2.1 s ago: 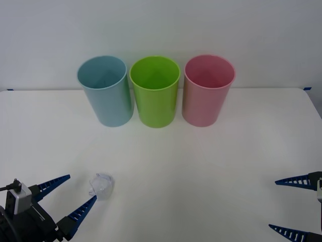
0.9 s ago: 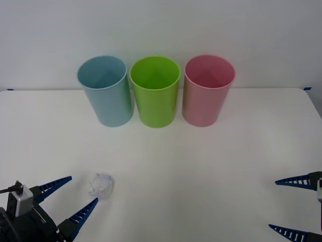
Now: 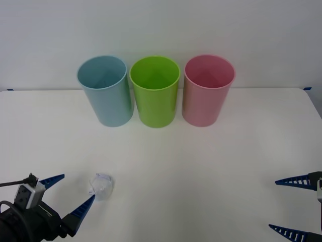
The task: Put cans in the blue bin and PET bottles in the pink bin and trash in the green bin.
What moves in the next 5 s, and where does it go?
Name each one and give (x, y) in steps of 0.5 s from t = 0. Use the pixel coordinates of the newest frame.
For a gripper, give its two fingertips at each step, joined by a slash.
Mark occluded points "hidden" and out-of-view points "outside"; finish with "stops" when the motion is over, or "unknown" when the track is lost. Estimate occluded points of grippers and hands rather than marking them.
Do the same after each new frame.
robot's left gripper: (93, 197)/(65, 177) (92, 194)/(64, 179) (100, 191)/(71, 179) (103, 194)/(74, 184) (105, 194)/(76, 185) (115, 191)/(86, 183) (117, 189)/(89, 182) (118, 188)/(90, 182) (108, 187)/(101, 185) (109, 188)/(104, 186) (116, 187)/(111, 185)

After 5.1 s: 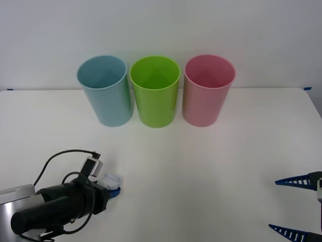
crumpled white paper ball: (108, 185) (108, 181) (106, 178) (98, 170) (87, 152) (80, 126) (76, 102) (86, 83) (105, 69) (121, 59) (134, 53)
robot's left gripper: (116, 187)/(111, 185) (119, 180)/(114, 176) (119, 180)/(114, 176) (110, 172)/(106, 167) (97, 154)/(93, 149) (91, 127)/(86, 123) (90, 103)/(84, 99) (98, 85)/(92, 82) (118, 70)/(112, 68) (136, 62)/(130, 60) (144, 53)/(138, 52)

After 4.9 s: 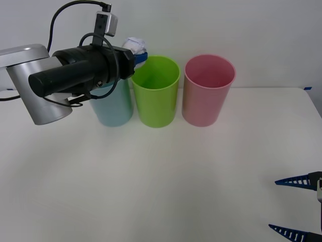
crumpled white paper ball: (133, 52) (136, 55) (139, 58) (143, 61) (148, 76) hidden hidden hidden hidden hidden hidden
robot's left gripper: (143, 53)/(136, 52) (151, 58)/(145, 57) (151, 57)/(145, 56) (150, 63)/(145, 62) (159, 60)/(142, 59) (168, 57)/(138, 56) (170, 52)/(140, 52) (168, 31)/(140, 33) (153, 12)/(126, 13) (120, 15)/(95, 12) (89, 61)/(65, 51)

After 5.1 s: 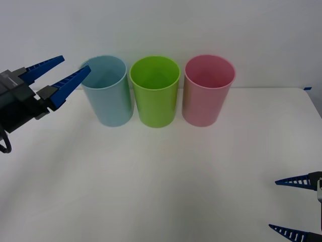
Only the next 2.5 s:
robot's left gripper: (86, 71)/(61, 60) (88, 108)/(64, 97) (103, 151)/(79, 138) (116, 169)/(93, 156) (122, 179)/(98, 164) (125, 196)/(103, 176)

